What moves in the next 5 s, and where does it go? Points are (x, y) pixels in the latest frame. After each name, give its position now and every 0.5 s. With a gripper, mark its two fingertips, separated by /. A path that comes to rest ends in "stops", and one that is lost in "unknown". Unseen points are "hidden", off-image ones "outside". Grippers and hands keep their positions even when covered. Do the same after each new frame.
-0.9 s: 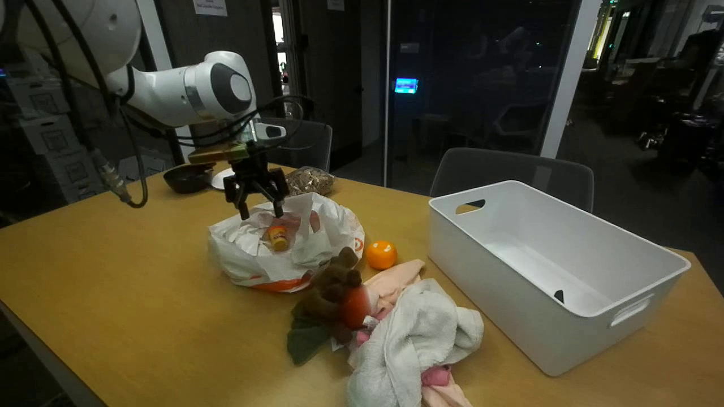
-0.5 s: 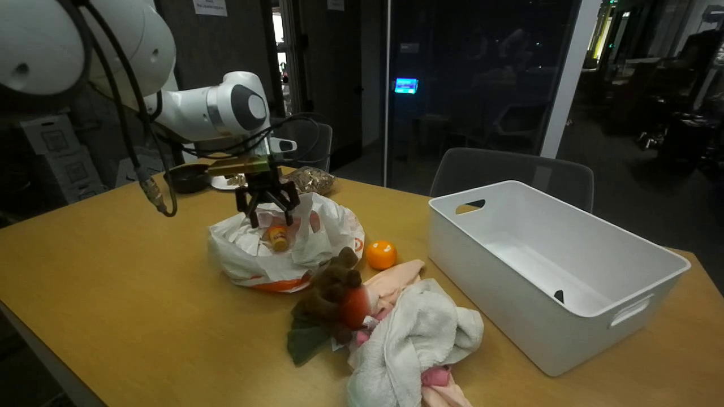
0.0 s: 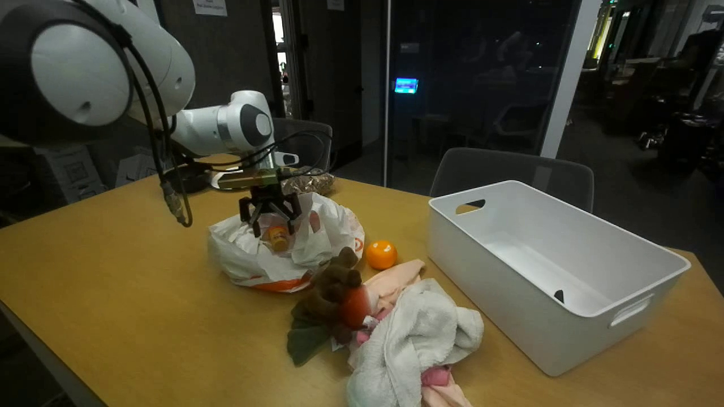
small orange bottle with yellow cap: (278, 236) (278, 236) (277, 236) (273, 222) (247, 206) (289, 200) (359, 243) (361, 262) (352, 277) stops
gripper: (292, 235)/(260, 238) (292, 240)/(261, 244) (286, 243)/(271, 245) (283, 233)/(269, 234) (248, 212)/(236, 211) (285, 207)/(276, 206) (358, 249)/(352, 247) (355, 248)/(348, 244) (300, 212)/(293, 207) (259, 203)/(247, 196) (257, 224)/(238, 212)

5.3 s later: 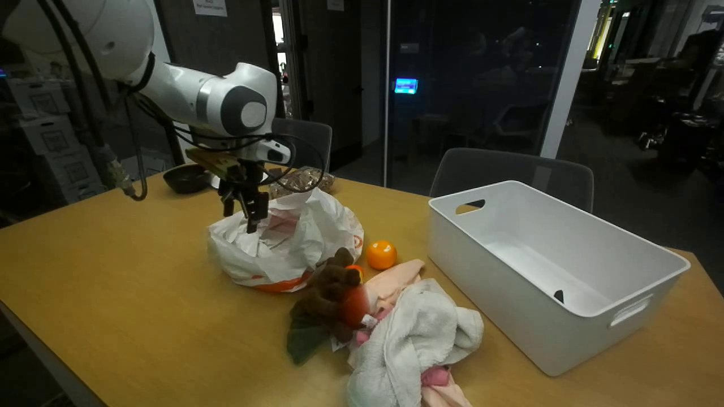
red toy strawberry: hidden hidden hidden hidden hidden hidden (250, 237) (274, 227) (307, 236) (296, 273) (292, 283)
gripper: (251, 233)/(230, 218) (252, 238)/(229, 223) (263, 246)/(241, 231) (255, 266)/(235, 250) (243, 276)/(224, 261) (236, 268)/(226, 260) (244, 249)/(234, 241) (266, 232)/(259, 222) (303, 239)/(301, 225) (306, 242)/(305, 212) (272, 223)/(270, 194)

